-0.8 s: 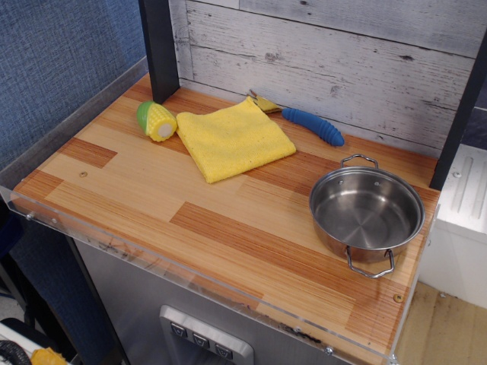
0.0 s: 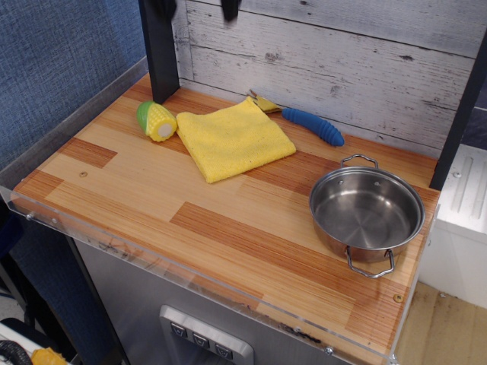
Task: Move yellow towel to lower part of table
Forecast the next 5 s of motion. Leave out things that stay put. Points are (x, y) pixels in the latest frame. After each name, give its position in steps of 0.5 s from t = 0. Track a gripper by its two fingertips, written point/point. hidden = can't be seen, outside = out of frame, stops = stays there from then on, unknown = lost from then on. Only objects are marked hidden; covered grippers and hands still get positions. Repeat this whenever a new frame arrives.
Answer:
yellow towel: (234, 140) (234, 140) (234, 140) (234, 140) (234, 140) (235, 153) (236, 176) (231, 201) (222, 221) (210, 234) (201, 235)
black robot gripper: (169, 20)/(230, 21) (160, 103)/(215, 105) (178, 134)/(230, 136) (200, 146)/(250, 149) (204, 151)/(253, 155) (206, 166)/(256, 170) (205, 189)/(258, 193) (198, 213)/(254, 217) (187, 233)/(246, 238) (169, 248)/(230, 257) (159, 245)/(222, 252)

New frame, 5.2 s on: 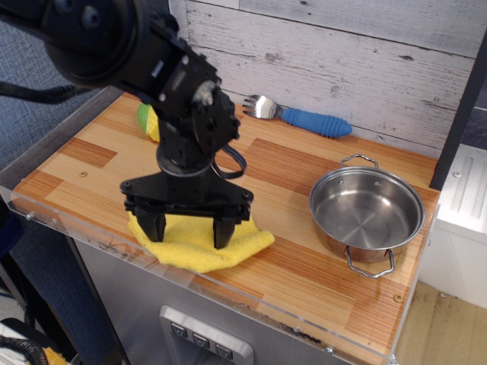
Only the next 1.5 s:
yellow towel: (198, 234) (187, 230) (189, 242) (189, 242)
black robot gripper: (156, 242)/(220, 248) (150, 203)/(218, 205) (145, 150)/(220, 148) (140, 142)/(215, 138)

